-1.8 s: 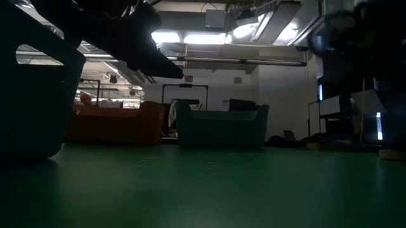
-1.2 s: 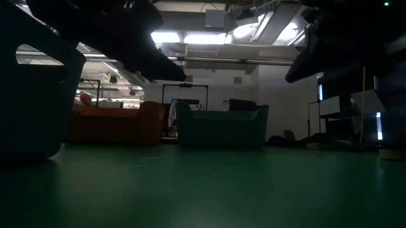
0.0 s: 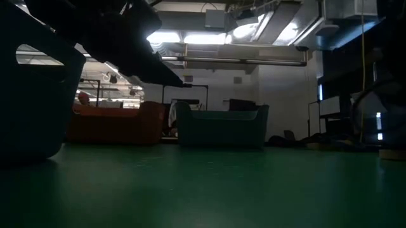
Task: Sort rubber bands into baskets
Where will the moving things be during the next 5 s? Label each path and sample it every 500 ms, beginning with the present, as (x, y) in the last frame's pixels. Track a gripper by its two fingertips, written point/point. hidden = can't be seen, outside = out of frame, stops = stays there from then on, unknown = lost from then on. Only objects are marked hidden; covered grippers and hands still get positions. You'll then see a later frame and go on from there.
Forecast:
dark blue rubber band: hidden hidden hidden hidden hidden hidden (376, 127) (291, 112) (241, 103) (226, 99) (220, 96)
robot's left gripper: (181, 84)/(178, 81) (182, 84)/(178, 82) (184, 80)/(180, 78) (183, 81)/(180, 79) (184, 80)/(180, 78) (184, 80)/(180, 78) (184, 80)/(180, 78) (187, 71)/(184, 67) (197, 59)/(195, 52) (211, 71)/(210, 63) (212, 70)/(211, 63)
robot's right gripper: outside outside outside outside outside outside (362, 74)/(362, 74) (266, 73)/(266, 73) (226, 55)/(226, 55) (214, 63)/(215, 63) (206, 49)/(207, 50)

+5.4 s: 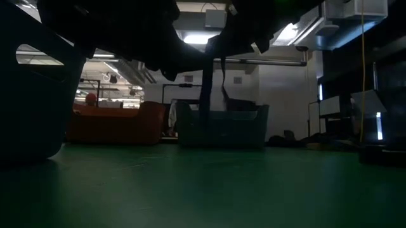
dark blue rubber band: (216, 94) (217, 96) (207, 100) (215, 105) (218, 111) (217, 113) (216, 110) hidden hidden hidden hidden
robot's left gripper: (212, 64)/(212, 63) (215, 69)/(215, 69) (211, 68)/(211, 68) (214, 63)/(214, 63) (214, 103)/(214, 103) (211, 106)/(211, 106) (213, 98)/(215, 98) (206, 101)/(210, 101) (208, 98)/(212, 98) (209, 83)/(212, 81) (211, 81)/(212, 79)
robot's right gripper: (207, 51)/(207, 51) (216, 58)/(219, 57) (277, 90)/(274, 83) (301, 126)/(300, 117) (288, 129)/(289, 123) (284, 126)/(285, 120) (284, 127)/(285, 120) (283, 127)/(284, 120) (283, 126)/(284, 120) (310, 121)/(307, 116) outside/(402, 111)

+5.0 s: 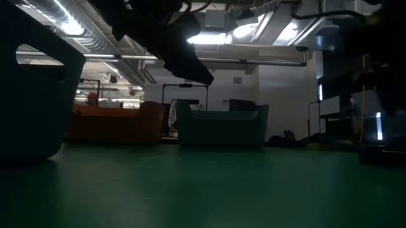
robot's right gripper: outside/(402, 111) outside outside outside outside outside outside outside outside outside outside

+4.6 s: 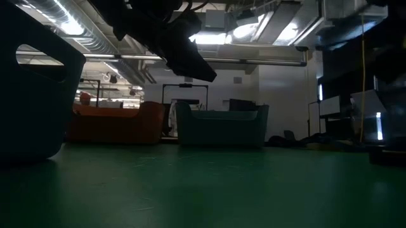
dark blue rubber band: hidden hidden hidden hidden hidden hidden (307, 91) (259, 70) (245, 92) (242, 108) hidden
robot's left gripper: (213, 79)/(215, 76) (214, 77)/(215, 75) (215, 76)/(216, 73) (215, 76)/(216, 73) (215, 76)/(216, 73) (213, 79)/(214, 76) (193, 67)/(192, 63) (189, 66)/(188, 63) stops
robot's right gripper: outside outside outside outside outside (373, 64)/(372, 64) (298, 62)/(298, 62) (250, 45)/(250, 45) (238, 77)/(239, 77) (233, 89)/(237, 88) (268, 59)/(270, 64)

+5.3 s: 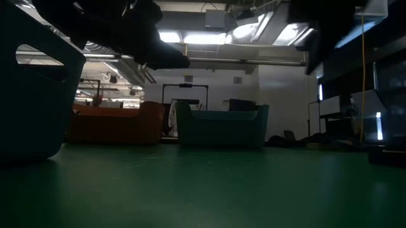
tan rubber band: (393, 154) (393, 154) (393, 154) (393, 154) (393, 143) (336, 109) (281, 89) (252, 87) (235, 85) (221, 99) (183, 82)
robot's left gripper: (189, 64)/(188, 60) (189, 63)/(188, 60) (190, 63)/(188, 60) (190, 63)/(188, 60) (190, 61)/(189, 57) (191, 60)/(189, 55) (213, 57)/(212, 52) (246, 53)/(247, 44) (241, 76)/(245, 66) (236, 81)/(236, 81) (191, 33)/(191, 33)
robot's right gripper: (320, 60)/(313, 69) outside outside outside outside (346, 73)/(346, 73) (275, 20)/(275, 20) (249, 36)/(249, 36) (243, 38)/(243, 38) (250, 40)/(249, 42) (305, 53)/(295, 55)

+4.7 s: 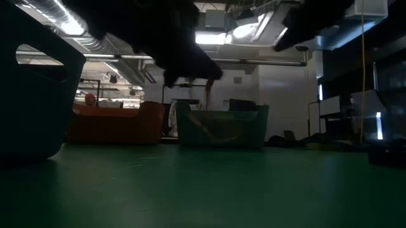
tan rubber band: (214, 109) (163, 63) (75, 39) (33, 43) hidden hidden hidden hidden hidden hidden hidden
black rubber band: (388, 156) (388, 156) (388, 156) (388, 156) (388, 156) (388, 156) (388, 156) (387, 156) (386, 156) (383, 154) (353, 133)
robot's left gripper: (220, 73)/(220, 73) (171, 20)/(171, 20) outside outside outside outside (61, 16)/outside (132, 39)/(127, 25) (171, 60)/(169, 54) (182, 63)/(181, 59) (168, 39)/(165, 33)
robot's right gripper: (288, 36)/(281, 43) (304, 74)/(295, 74) (298, 77)/(292, 76) (291, 80)/(287, 79) (292, 81)/(288, 80) (297, 82)/(291, 83) (350, 99)/(331, 108) outside/(396, 140) outside/(395, 165) (390, 162)/(389, 162) (328, 116)/(327, 116)

